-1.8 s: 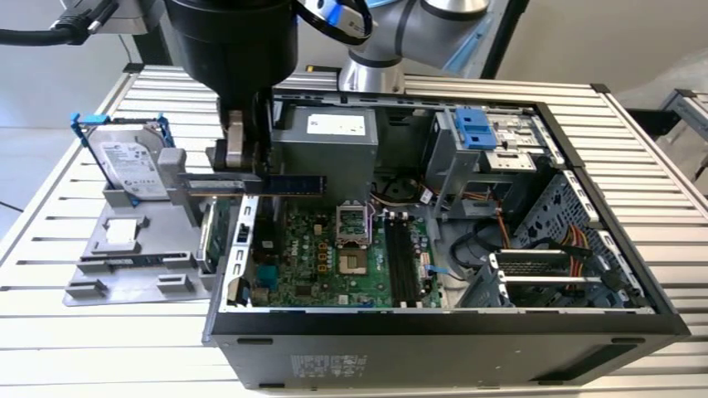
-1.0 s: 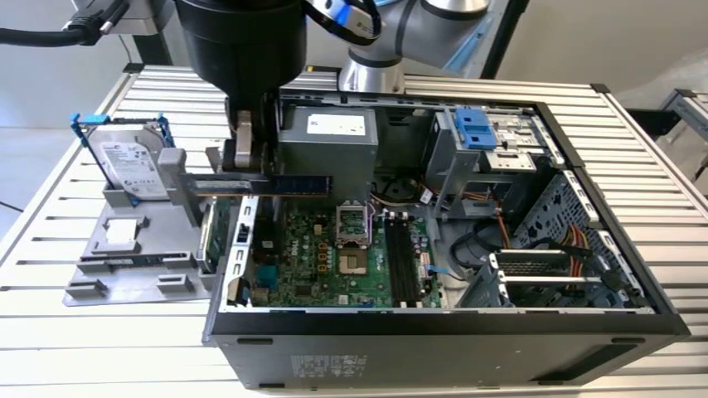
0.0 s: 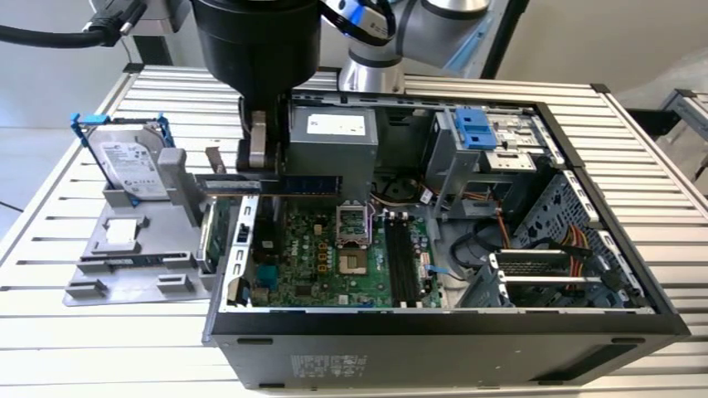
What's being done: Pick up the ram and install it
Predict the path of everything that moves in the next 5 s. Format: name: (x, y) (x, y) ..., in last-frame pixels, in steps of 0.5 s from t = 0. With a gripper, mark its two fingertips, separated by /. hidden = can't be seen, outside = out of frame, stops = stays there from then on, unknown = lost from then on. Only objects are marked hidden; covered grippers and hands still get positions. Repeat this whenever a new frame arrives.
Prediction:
RAM stick: (268, 186) (274, 186) (281, 186) (288, 186) (291, 185) (295, 185) (300, 185) (305, 185) (311, 185) (317, 185) (324, 185)
gripper: (276, 184)/(276, 184) (282, 185)/(282, 185) (288, 185)/(288, 185) (295, 185)/(295, 185) (300, 185)/(300, 185) (303, 185)/(303, 185) (307, 184)/(307, 184) (312, 185)/(312, 185) (318, 185)/(318, 185) (325, 185)/(325, 185) (332, 185)/(332, 185)

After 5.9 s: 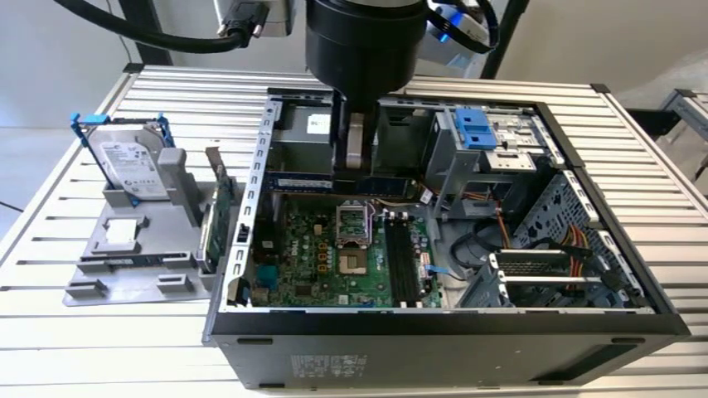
RAM stick: (337, 185) (344, 185) (351, 185) (359, 185) (366, 185) (372, 185) (379, 185) (385, 185) (392, 185) (398, 185) (408, 185)
gripper: (345, 185)/(345, 185) (352, 185)/(352, 185) (360, 185)/(360, 185) (366, 185)/(366, 185) (372, 185)/(372, 185) (378, 185)/(378, 185) (385, 185)/(385, 185) (391, 185)/(391, 185) (397, 186)/(397, 186) (402, 186)/(402, 186) (408, 186)/(408, 186)

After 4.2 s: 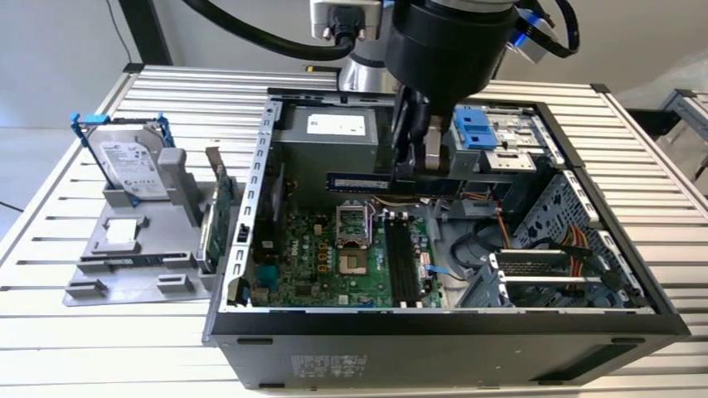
RAM stick: (394, 185) (400, 185) (413, 185) (422, 185) (425, 185) (425, 185) (427, 185) (431, 185) (436, 186) stops
gripper: (399, 186)/(399, 186) (404, 186)/(404, 186) (411, 186)/(411, 186) (426, 186)/(426, 186) (428, 186)/(428, 186) (428, 186)/(428, 186) (429, 186)/(429, 186) (434, 186)/(434, 186) (441, 186)/(441, 186) stops

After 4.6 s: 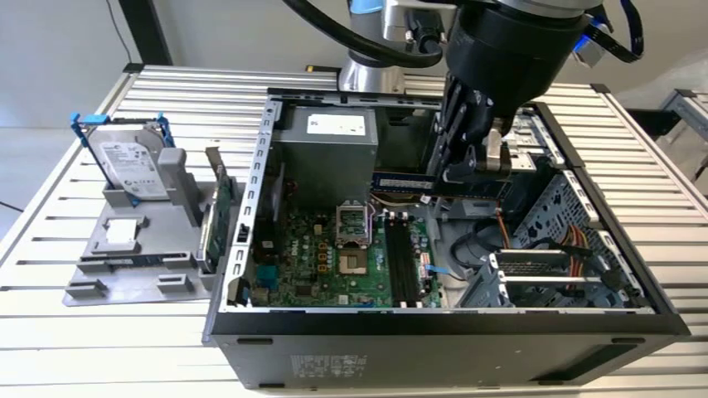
RAM stick: (441, 187) (441, 186) (441, 186) (441, 185) (441, 183) (440, 181) (439, 176) (437, 172) (436, 167) stops
gripper: (441, 186)/(441, 186) (442, 186)/(442, 186) (443, 186)/(443, 186) (443, 186)/(443, 186) (442, 185)/(442, 185) (441, 180)/(441, 180) (439, 175)/(439, 175) (438, 169)/(438, 169) (437, 166)/(437, 166) stops

